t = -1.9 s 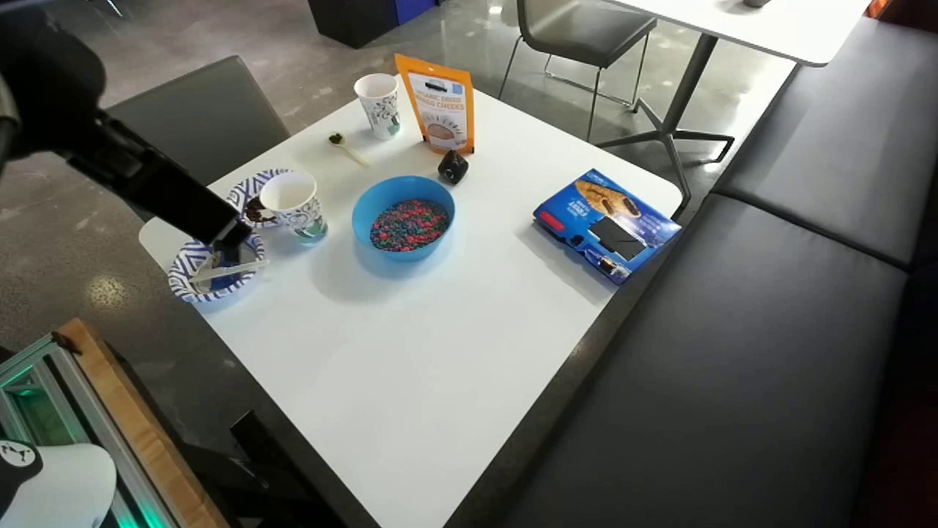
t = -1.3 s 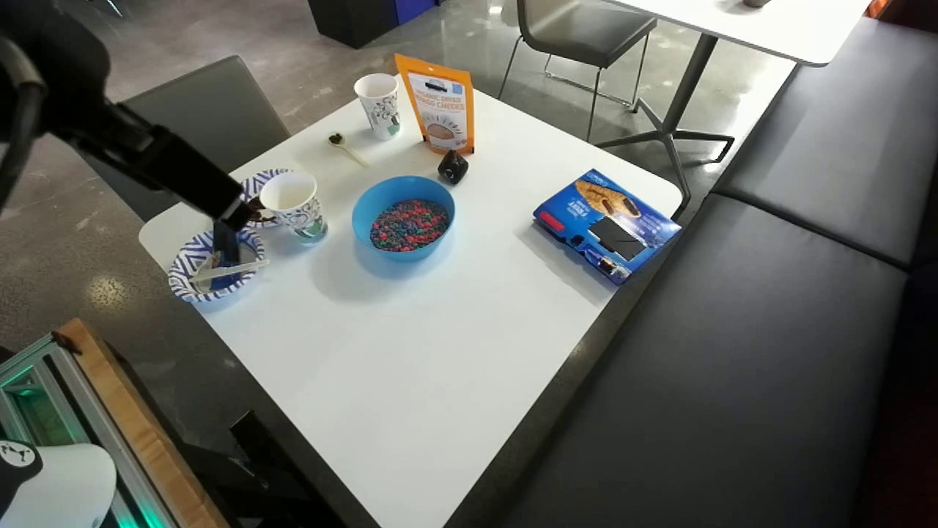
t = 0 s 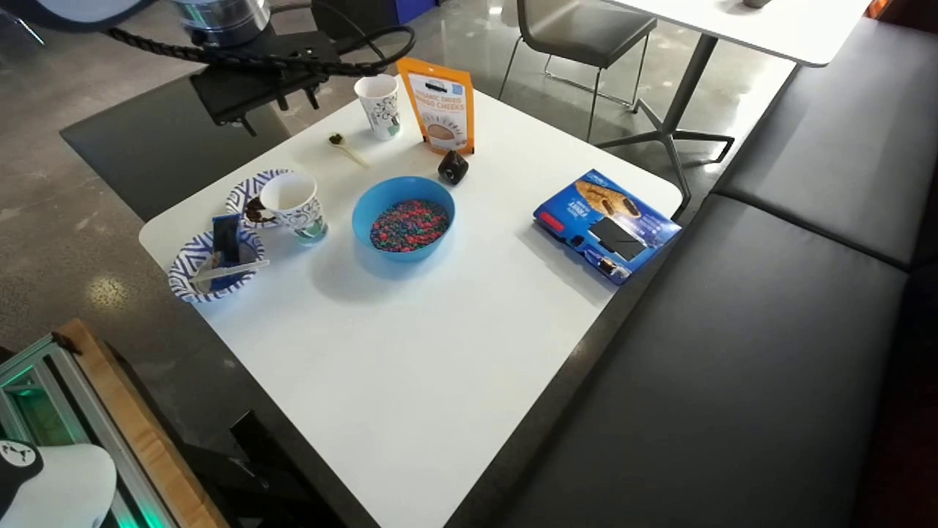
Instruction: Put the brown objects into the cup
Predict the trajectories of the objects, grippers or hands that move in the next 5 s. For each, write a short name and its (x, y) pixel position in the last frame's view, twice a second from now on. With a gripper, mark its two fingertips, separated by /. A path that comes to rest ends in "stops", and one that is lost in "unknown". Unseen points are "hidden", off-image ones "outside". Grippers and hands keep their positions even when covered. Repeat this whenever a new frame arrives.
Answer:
gripper: (311, 106)/(255, 131) (324, 101)/(278, 129) (324, 97)/(277, 126) (318, 93)/(274, 121) (329, 115)/(293, 143) (345, 122)/(312, 149) (352, 131)/(323, 156) (352, 145)/(340, 156) (355, 145)/(346, 153) stops

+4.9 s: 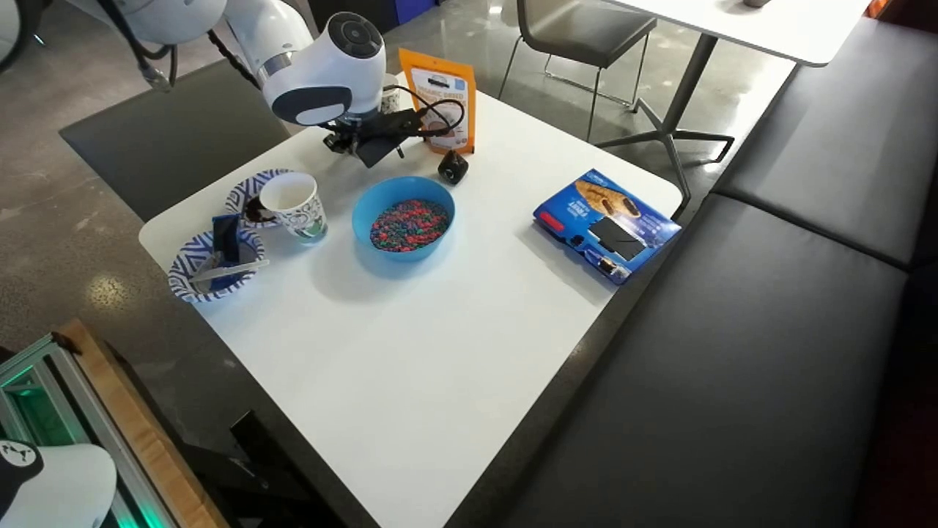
cream plastic spoon: hidden hidden hidden hidden (295, 163) (277, 183) (270, 191) (270, 189) (271, 186) (271, 184) (270, 178)
gripper: (359, 143)/(349, 151) (353, 147)/(349, 150) (341, 132)/(337, 135) (319, 118)/(313, 122) (292, 140)/(285, 144) (270, 178)/(262, 182) (273, 193)/(264, 197) (282, 191)/(274, 195) (288, 188)/(280, 192) (281, 184)/(272, 189) (280, 172)/(272, 177)

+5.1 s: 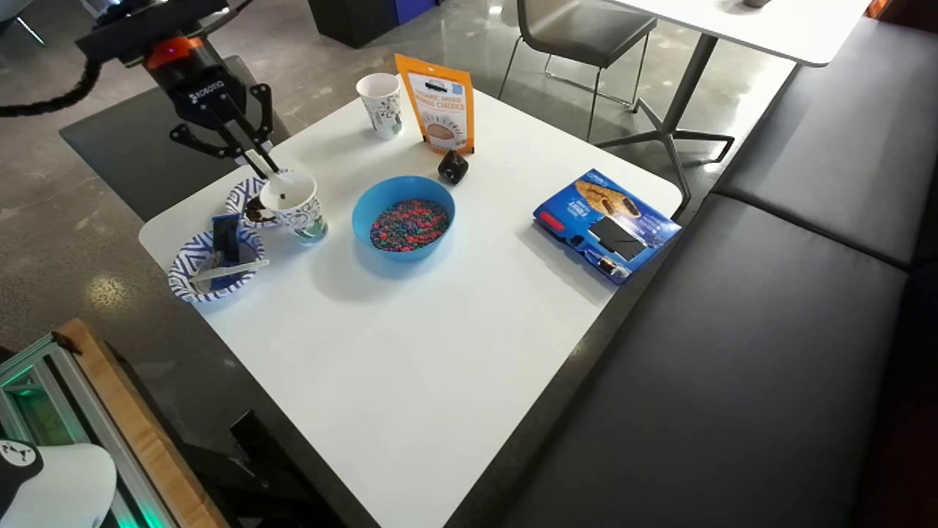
cream plastic spoon: (270, 176) (264, 170) (273, 142) (291, 140) (309, 137) (321, 135) hidden hidden hidden hidden hidden
gripper: (278, 171)/(270, 176) (271, 166)/(263, 171) (280, 138)/(272, 143) (288, 120)/(282, 125) (308, 128)/(301, 132) (322, 125)/(315, 129) (337, 142)/(331, 146) (346, 156)/(341, 160) (350, 170)/(345, 173) (361, 169)/(351, 177) (360, 142)/(326, 162)

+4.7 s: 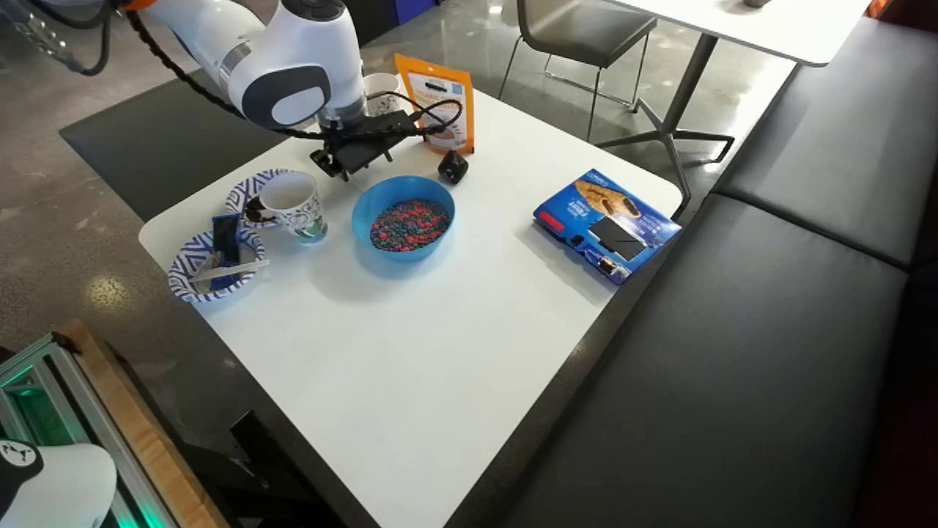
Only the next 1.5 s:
gripper: (363, 166)/(346, 178) (352, 122)/(309, 143) (274, 122)/(206, 132) (210, 151)/(133, 152)

